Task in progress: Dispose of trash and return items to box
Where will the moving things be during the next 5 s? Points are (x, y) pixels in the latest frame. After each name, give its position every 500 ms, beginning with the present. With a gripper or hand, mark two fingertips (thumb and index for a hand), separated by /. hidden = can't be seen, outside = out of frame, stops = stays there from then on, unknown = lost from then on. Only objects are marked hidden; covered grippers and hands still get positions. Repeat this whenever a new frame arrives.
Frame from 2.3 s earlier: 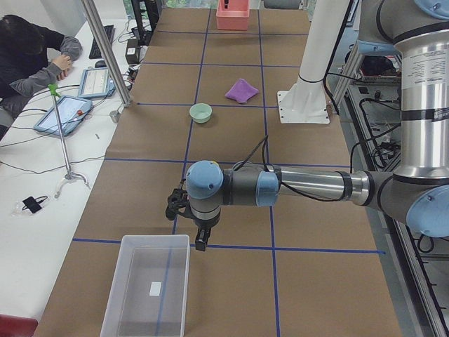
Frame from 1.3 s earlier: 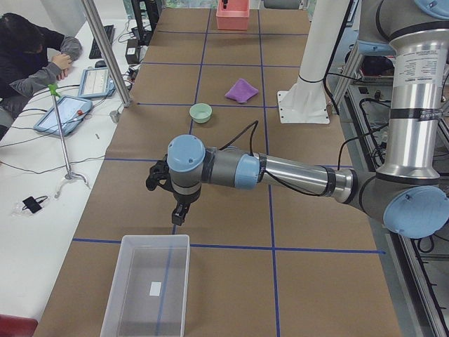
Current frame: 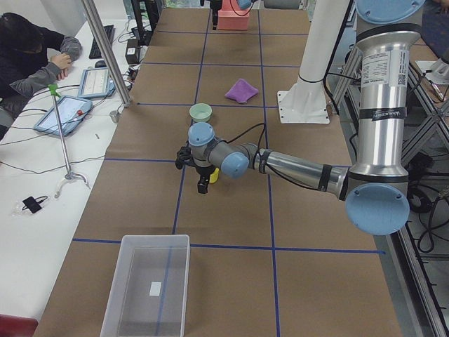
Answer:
yellow cup: (210, 174) (210, 174) (210, 174) (202, 180) (190, 189) (177, 198) (166, 220) (155, 251) stops
hand on the left: (68, 56)/(71, 61) (68, 56)/(71, 61) (68, 56)/(71, 61) (68, 56)/(71, 61) (68, 56)/(71, 61) (68, 56)/(71, 60) (66, 54)/(69, 60) (63, 53)/(66, 58) (58, 55)/(62, 60) (53, 59)/(57, 62) (56, 56)/(60, 60)
robot's left gripper: (205, 192)/(211, 173) (205, 188)/(210, 170) (205, 186)/(210, 171) (206, 177)/(207, 176) (201, 171)/(201, 171) (177, 195)/(177, 195) (155, 237)/(155, 236) (151, 263)/(151, 262) (153, 261)/(154, 259) (142, 265)/(148, 248) (128, 241)/(138, 217)

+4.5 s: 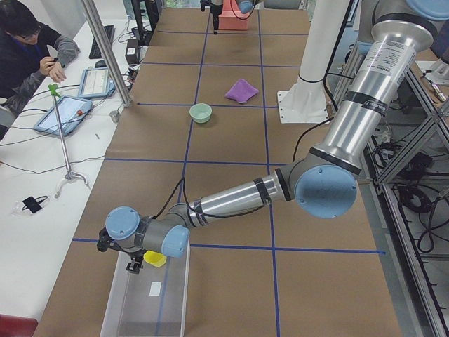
light green bowl: (201, 112) hidden hidden hidden hidden (201, 112) hidden hidden hidden hidden (136, 257)
hand on the left: (53, 59)/(56, 62) (56, 56)/(60, 60) (59, 53)/(64, 58) (63, 50)/(68, 55) stops
hand on the right: (51, 74)/(58, 82) (55, 71)/(60, 79) (58, 69)/(62, 75) (62, 66)/(65, 72) stops
robot's left gripper: (140, 266)/(147, 246) (128, 237)/(138, 213) (157, 181)/(163, 162) (186, 143)/(190, 128) (201, 129)/(203, 115) (197, 124)/(199, 114) (196, 121)/(196, 121) (186, 118)/(186, 118) (164, 148)/(164, 147) (133, 210)/(133, 209) (121, 290)/(121, 289)

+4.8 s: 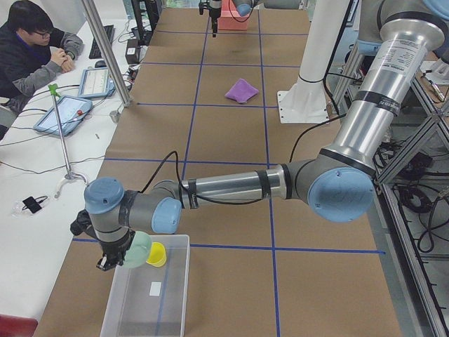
light green bowl: (135, 250) (138, 269) (140, 288) (142, 305) (146, 307) stops
robot's left gripper: (120, 267)/(120, 266) (125, 313)/(126, 312) (135, 306)/(135, 306) (130, 308)/(139, 295) (114, 294)/(133, 270) (120, 258)/(134, 233) (151, 258)/(158, 232) (181, 255)/(185, 228) stops
robot's right gripper: (212, 38)/(211, 31) (212, 39)/(211, 31) (212, 39)/(211, 31) (212, 39)/(211, 31) (212, 39)/(211, 31) (213, 47)/(214, 40) (225, 56)/(226, 49) (238, 66)/(240, 59) (242, 82)/(245, 74) (240, 84)/(242, 80) (236, 82)/(236, 81)

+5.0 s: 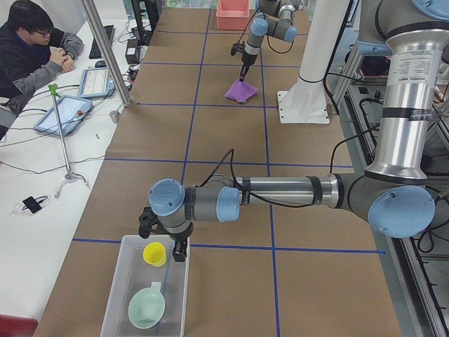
purple cloth: (241, 91) (231, 72) (221, 53) (211, 34) (216, 12) (227, 6) (238, 6) (235, 6) (233, 9) (232, 14) (232, 15)
robot's left gripper: (183, 256)/(187, 229) (190, 262)/(193, 235) (193, 260)/(196, 233) (198, 251)/(201, 224) (198, 247)/(201, 221) stops
robot's right gripper: (236, 82)/(236, 82) (227, 71)/(227, 70) (211, 45)/(211, 45) (206, 16)/(206, 16) outside outside outside outside outside (217, 2)/outside (215, 7)/(215, 2)

